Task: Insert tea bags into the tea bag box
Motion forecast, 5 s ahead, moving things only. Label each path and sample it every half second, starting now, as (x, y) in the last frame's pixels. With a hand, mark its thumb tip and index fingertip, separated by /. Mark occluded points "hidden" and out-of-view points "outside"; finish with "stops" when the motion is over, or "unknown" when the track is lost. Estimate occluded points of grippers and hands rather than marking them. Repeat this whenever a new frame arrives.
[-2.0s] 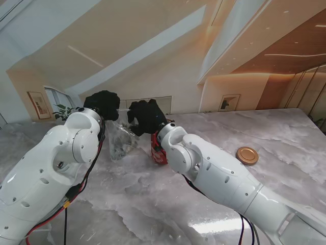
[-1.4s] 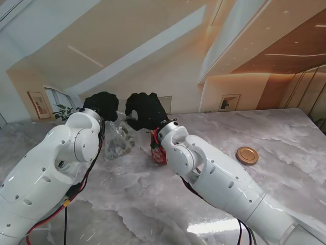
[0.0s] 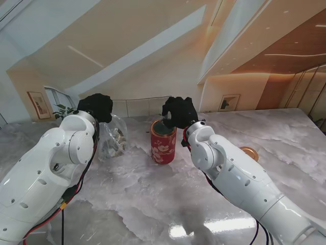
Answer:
clear plastic bag of tea bags: (113, 136) (113, 136) (114, 136) (115, 136) (117, 135) stops
small mesh tea bag: (119, 137) (120, 137) (121, 136) (121, 136) (124, 135) (126, 135) (126, 134) (128, 134) (130, 135) (131, 136) (132, 137)
left hand: (111, 114)/(108, 119) (112, 114)/(110, 119) (113, 114)/(111, 119) (114, 114)/(112, 118) (116, 113)/(114, 117) (118, 111)/(116, 115) stops
right hand: (163, 120)/(164, 115) (161, 123)/(161, 117) (161, 123)/(160, 115) (158, 121)/(156, 112) (142, 122)/(137, 112) (129, 129)/(123, 119) (126, 135)/(120, 127) (129, 138)/(123, 130) (130, 141)/(124, 132) (131, 143)/(125, 135) (133, 143)/(130, 138)

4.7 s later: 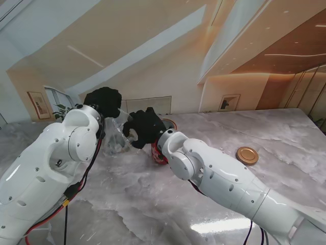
clear plastic bag of tea bags: (119, 133) (119, 133) (120, 134) (118, 135) (116, 136) (114, 137) (113, 137) (115, 137) (114, 137) (112, 138) (109, 142)
small mesh tea bag: (131, 136) (132, 137) (130, 134) (130, 130) (141, 122) (161, 122) (166, 122) hidden hidden hidden hidden
left hand: (119, 109)/(117, 114) (118, 108)/(115, 113) (118, 110)/(115, 115) (116, 112)/(114, 116) (111, 113)/(109, 118) (110, 114)/(108, 118) (110, 114)/(108, 118) (111, 114)/(108, 118) (111, 114)/(108, 118) (110, 116)/(108, 120) (109, 122)/(106, 126)
right hand: (131, 143)/(126, 136) (133, 141)/(130, 137) (131, 136)/(128, 132) (132, 127)/(130, 123) (143, 119)/(142, 114) (162, 118)/(161, 114) (167, 121)/(166, 116) (167, 123)/(166, 116) (170, 120)/(172, 109) (185, 130)/(186, 116) (191, 141)/(192, 127)

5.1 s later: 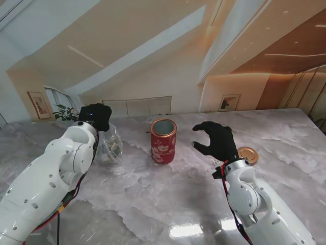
clear plastic bag of tea bags: (109, 143) (113, 150) (114, 154) stops
left hand: (108, 124)/(106, 128) (114, 133)/(112, 136) (122, 141)/(118, 140) (128, 147)/(122, 139) (125, 146)/(120, 135) (117, 155)/(114, 142) (115, 160)/(112, 147) (115, 163)/(112, 151) stops
right hand: (193, 143)/(193, 129) (191, 144)/(192, 130) (190, 145)/(191, 131) (190, 146)/(190, 132) (191, 146)/(191, 132) (209, 144)/(214, 128) (222, 146)/(229, 128) (231, 148)/(240, 130) (232, 152)/(242, 134) (230, 156)/(239, 138) (230, 158)/(239, 141)

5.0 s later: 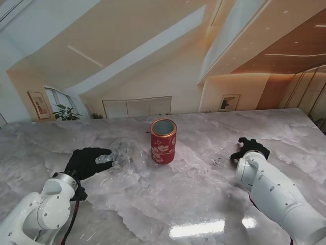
round copper lid: hidden hidden hidden hidden hidden (250, 148) (239, 139) (219, 124) (189, 118) (173, 119) (164, 122)
right hand: (230, 158)/(239, 141) (231, 158)/(238, 142) (232, 159)/(237, 142) (235, 161)/(240, 143) (240, 161)/(244, 142) (239, 155)/(242, 136) (227, 143)/(228, 124) (207, 130)/(206, 110) (178, 125)/(174, 105) (163, 126)/(158, 108) (154, 129)/(148, 112)

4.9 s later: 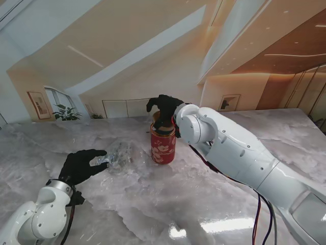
right hand: (154, 128)/(148, 111) (153, 130)/(147, 114) (154, 131)/(148, 116) (155, 133)/(148, 117) (155, 133)/(149, 118) (155, 134)/(148, 118) (154, 134)/(148, 118) (153, 134)/(148, 119) (152, 134)/(149, 119) (153, 134)/(151, 117) (152, 133)/(151, 115)

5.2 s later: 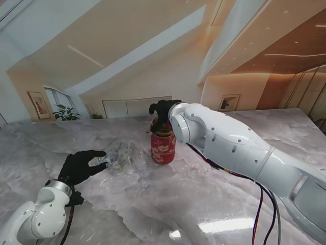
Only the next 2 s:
left hand: (108, 165)/(106, 154) (108, 163)/(106, 152) (111, 156)/(108, 144) (114, 155)/(112, 144) (117, 156)/(115, 145)
right hand: (150, 132)/(151, 113) (148, 116)/(151, 93) (172, 130)/(176, 108) (179, 144)/(183, 123) (183, 156)/(187, 136)

